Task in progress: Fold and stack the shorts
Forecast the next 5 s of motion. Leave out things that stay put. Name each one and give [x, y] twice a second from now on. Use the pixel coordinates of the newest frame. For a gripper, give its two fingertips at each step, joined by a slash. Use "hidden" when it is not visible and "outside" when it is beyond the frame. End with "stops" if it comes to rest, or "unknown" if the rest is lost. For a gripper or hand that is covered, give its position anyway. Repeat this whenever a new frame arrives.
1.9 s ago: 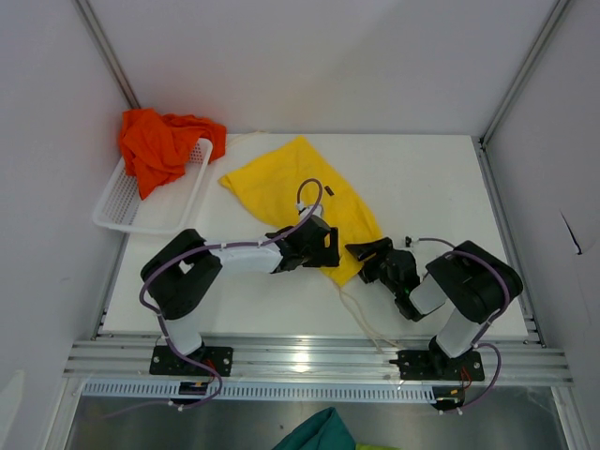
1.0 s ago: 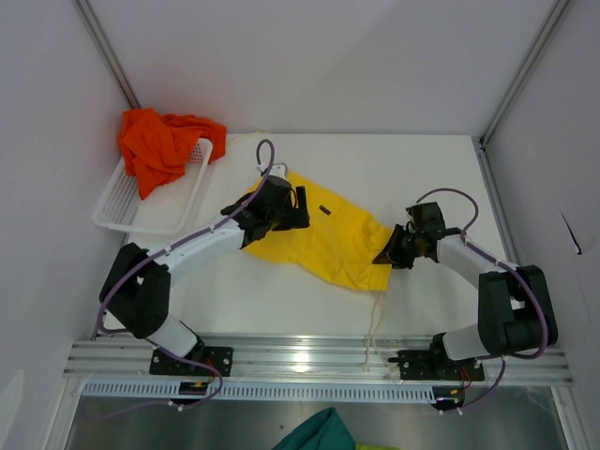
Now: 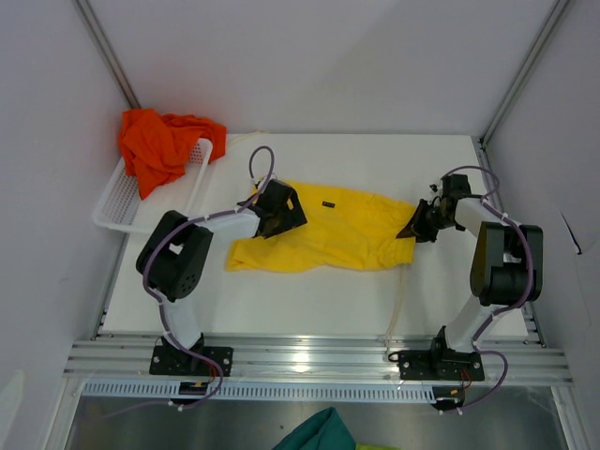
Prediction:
robot's left gripper: [278, 231]/[302, 221] [267, 236]/[290, 223] [303, 234]/[327, 224] [321, 248]/[344, 238] [295, 252]/[316, 238] [311, 244]/[333, 231] [328, 247]/[348, 233] [330, 247]/[349, 233] [268, 211]/[287, 193] [240, 235]/[260, 220] [258, 241]/[270, 232]
robot's right gripper: [400, 238]/[401, 238] [403, 240]/[404, 240] [401, 240]/[402, 241] [400, 240]/[401, 241] [400, 240]/[400, 241] [399, 239]/[400, 239] [393, 231]/[394, 231] [385, 208]/[386, 208] [384, 208]/[385, 208] [376, 204]/[377, 204] [369, 199]/[371, 199]

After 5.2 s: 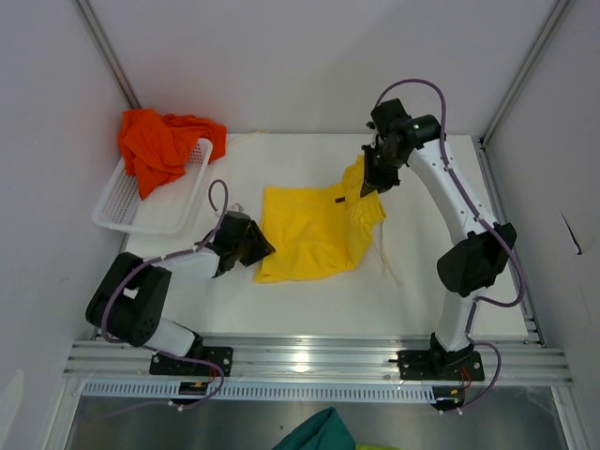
yellow shorts: [318, 228] [305, 233] [304, 236] [301, 238] [299, 240] stops
robot's left gripper: [263, 255]/[273, 249] [261, 260]/[268, 257] [263, 259]/[267, 257] [263, 259]/[267, 257] [263, 259]/[267, 257] [263, 259]/[267, 257] [240, 273]/[263, 260] [231, 271]/[253, 257] [234, 251]/[242, 244] [239, 232]/[255, 220] [247, 226]/[259, 218]
robot's right gripper: [364, 196]/[366, 196] [332, 205]/[333, 205] [313, 221]/[315, 221] [299, 227]/[300, 227] [276, 236]/[292, 238] [260, 219]/[279, 227] [265, 217]/[273, 220] [257, 232]/[261, 233] [253, 217]/[267, 221] [262, 203]/[286, 204] [268, 220]/[290, 219]

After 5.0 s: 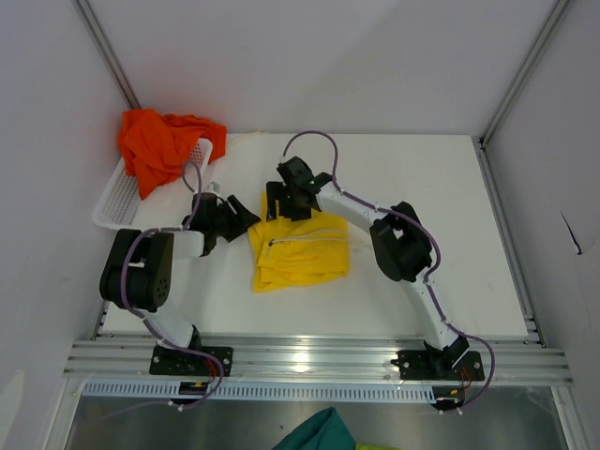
yellow shorts: [299, 242] [298, 242] [297, 241] [296, 241] [296, 242] [297, 241] [297, 241] [297, 241] [297, 241] [298, 237] [301, 228]
robot's left gripper: [246, 228]/[259, 219] [255, 217]/[255, 217] [257, 216]/[257, 216] [256, 216]/[256, 216] [253, 216]/[260, 211] [251, 221]/[264, 208] [228, 218]/[242, 203] [238, 219]/[254, 206] [252, 228]/[270, 217] [266, 215]/[266, 215] [270, 206]/[277, 203]
robot's right gripper: [269, 220]/[291, 220] [265, 220]/[284, 219] [263, 222]/[274, 221] [258, 225]/[268, 224] [251, 229]/[273, 226] [307, 188]/[332, 190] [327, 207]/[346, 212] [329, 209]/[345, 215] [327, 210]/[338, 216] [326, 213]/[335, 217] [330, 214]/[330, 214]

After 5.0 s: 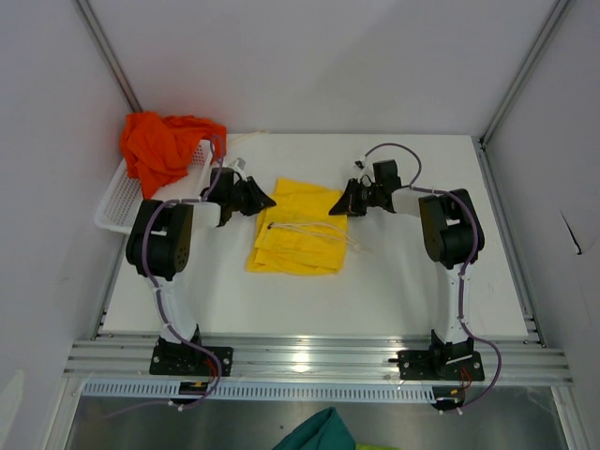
yellow shorts: [301, 228] [306, 227] [293, 234] [282, 240] [281, 240] [280, 240] [289, 238] [323, 227] [361, 228] [387, 234] [391, 235]
robot's left gripper: [271, 206]/[275, 204] [254, 203]/[274, 191] [243, 226]/[266, 214] [229, 242]/[254, 230] [218, 252]/[243, 239] [225, 253]/[248, 241] [243, 246]/[247, 243] [280, 236]/[284, 234] [342, 247]/[360, 244] [311, 235]/[335, 230] [272, 242]/[297, 237]
robot's right gripper: [330, 214]/[330, 214] [345, 219]/[345, 219] [300, 270]/[322, 281] [325, 259]/[349, 268] [308, 242]/[325, 246] [319, 249]/[319, 249] [326, 245]/[326, 245] [357, 235]/[357, 235] [410, 219]/[431, 232] [381, 197]/[411, 202] [349, 193]/[378, 190]

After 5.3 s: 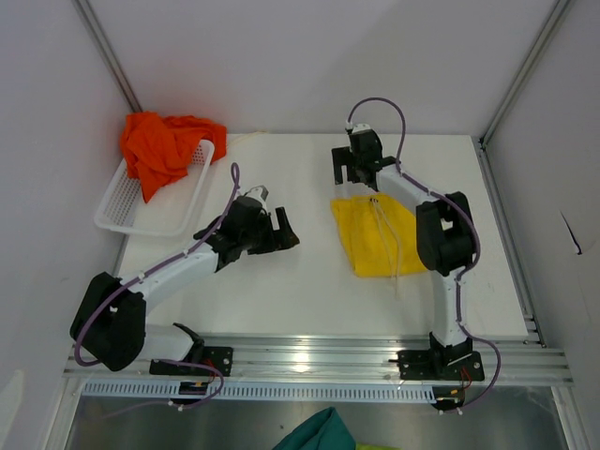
yellow shorts: [391, 235] [397, 243] [425, 270] [444, 287] stops
orange shorts: [166, 148] [166, 148] [166, 148] [166, 148] [166, 148] [166, 148] [166, 148] [167, 146] [211, 101] [279, 156] [246, 259]
robot's left gripper: [272, 245]/[297, 241] [272, 249]/[297, 245] [272, 253]/[297, 249] [266, 250]/[291, 246] [207, 205]/[233, 187] [164, 187]/[168, 156] [170, 178]/[171, 149] [171, 153]/[171, 153] [200, 64]/[200, 64] [176, 43]/[176, 43] [265, 203]/[266, 202]
robot's right gripper: [340, 178]/[367, 173] [348, 208]/[374, 201] [383, 237]/[411, 233] [403, 243]/[434, 241] [385, 197]/[417, 203] [346, 235]/[375, 233] [341, 233]/[370, 228] [341, 232]/[371, 227] [340, 233]/[370, 228] [344, 232]/[374, 226] [358, 226]/[388, 224]

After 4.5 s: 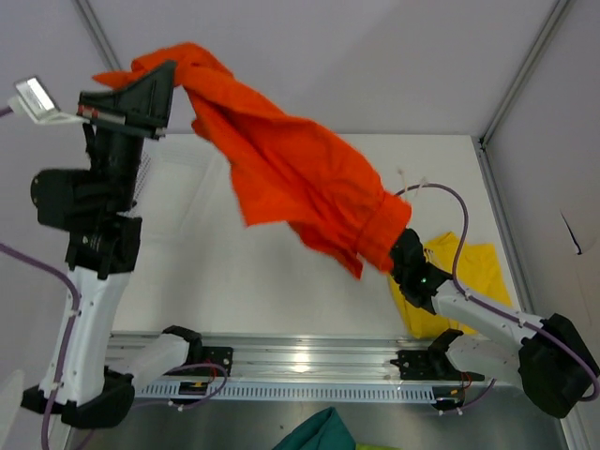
orange shorts: [286, 166] [241, 269] [250, 267] [251, 267] [249, 250] [272, 231] [277, 228] stops
robot's left gripper: [176, 57]/[176, 57] [265, 209]/[273, 203] [240, 179]/[269, 167] [219, 241]/[250, 233] [222, 259]/[252, 253] [228, 263]/[257, 258] [236, 264]/[265, 260] [270, 265]/[301, 266] [295, 232]/[324, 245] [307, 230]/[330, 253] [311, 243]/[330, 263]
robot's right gripper: [346, 231]/[376, 226] [357, 227]/[386, 225] [308, 266]/[328, 248] [261, 332]/[272, 299] [275, 290]/[275, 290] [321, 246]/[348, 232] [345, 255]/[360, 255] [337, 261]/[347, 262] [332, 255]/[342, 255] [333, 255]/[339, 255] [335, 254]/[335, 254]

